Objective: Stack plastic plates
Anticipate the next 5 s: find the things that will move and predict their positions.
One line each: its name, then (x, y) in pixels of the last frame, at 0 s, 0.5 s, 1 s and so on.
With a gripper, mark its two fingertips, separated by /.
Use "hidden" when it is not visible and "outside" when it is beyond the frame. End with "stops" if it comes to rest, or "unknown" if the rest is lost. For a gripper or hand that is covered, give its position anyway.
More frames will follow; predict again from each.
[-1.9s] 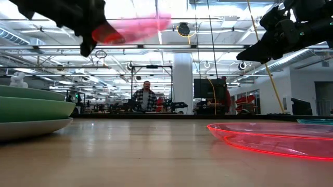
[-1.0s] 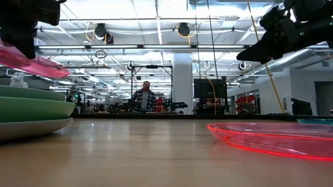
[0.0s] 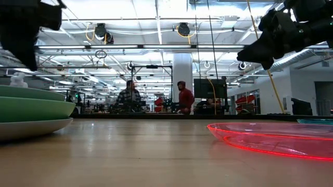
translucent teal plastic plate: (325, 123) (325, 123) (325, 123) (325, 123) (325, 123) (323, 122) (320, 122) (304, 108) (251, 94) (199, 80) (146, 65)
robot's left gripper: (33, 71)/(33, 70) (101, 21)/(101, 20) (105, 22)/(105, 21) (103, 25)/(102, 25) (103, 25)/(102, 25) (102, 26)/(102, 25) (101, 27)/(101, 27) (101, 28)/(101, 27) (101, 28)/(101, 27) (100, 30)/(100, 29) (97, 35)/(97, 34)
robot's right gripper: (238, 56)/(237, 59) (236, 46)/(236, 50) (243, 61)/(243, 65) (297, 88)/(298, 91) (314, 113)/(315, 112) (307, 125)/(308, 124) (299, 126)/(301, 124) (300, 133)/(300, 133) (267, 119)/(267, 119) (216, 98)/(216, 98) (179, 66)/(179, 66)

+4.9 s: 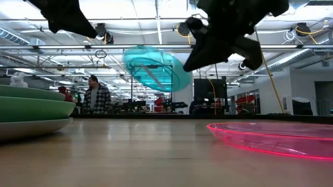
translucent teal plastic plate: (157, 69) (102, 52) (42, 36) (9, 31) hidden hidden hidden hidden hidden hidden hidden
robot's right gripper: (184, 72)/(184, 72) (139, 63)/(139, 63) (94, 46)/(94, 46) (45, 39)/(45, 39) (51, 60)/(51, 60) (53, 62)/(51, 55) (68, 53)/(66, 46) (132, 40)/(130, 39) (177, 52)/(175, 53) (198, 62)/(195, 62) (202, 63)/(199, 63)

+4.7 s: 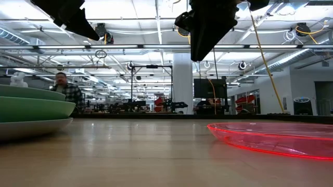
translucent pink plastic plate: (289, 139) (289, 139) (289, 139) (289, 139) (289, 139) (290, 139) (292, 140) (275, 127) (231, 94) (183, 50) (139, 28)
robot's right gripper: (198, 62)/(195, 62) (212, 66)/(209, 66) (252, 55)/(243, 64) (269, 103)/(253, 103) (272, 111)/(260, 113) (269, 128)/(255, 129) (258, 137)/(248, 137) (241, 122)/(240, 123) (208, 79)/(208, 79) (185, 47)/(185, 47) (142, 36)/(142, 36)

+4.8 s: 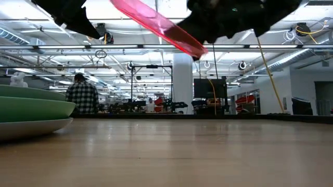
translucent pink plastic plate: (155, 24) (114, 34) (73, 45) (32, 56) (33, 59) (34, 62) (36, 70) hidden hidden hidden hidden
robot's left gripper: (99, 37)/(100, 37) (99, 37)/(100, 37) (98, 29)/(99, 29) (98, 29)/(99, 29) (98, 30)/(99, 29) (98, 30)/(99, 29) (98, 30)/(99, 29) (98, 30)/(99, 29) (98, 31)/(99, 30) (97, 25)/(98, 24) (138, 7)/(137, 6)
robot's right gripper: (163, 38)/(163, 38) (113, 41)/(113, 41) (85, 50)/(85, 50) (71, 61)/(71, 61) (73, 63)/(74, 63) (73, 63)/(74, 64) (72, 62)/(73, 63) (69, 59)/(74, 65) (73, 57)/(78, 63) (141, 43)/(142, 47) (207, 41)/(206, 43)

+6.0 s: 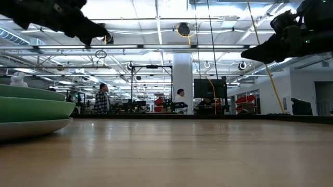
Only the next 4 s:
robot's left gripper: (108, 33)/(107, 31) (96, 38)/(95, 37) (91, 54)/(90, 52) (90, 79)/(90, 77) stops
robot's right gripper: (242, 55)/(241, 56) (246, 64)/(245, 65) (250, 71)/(248, 72) (250, 77)/(248, 78) (254, 63)/(252, 64) (255, 62)/(252, 62) stops

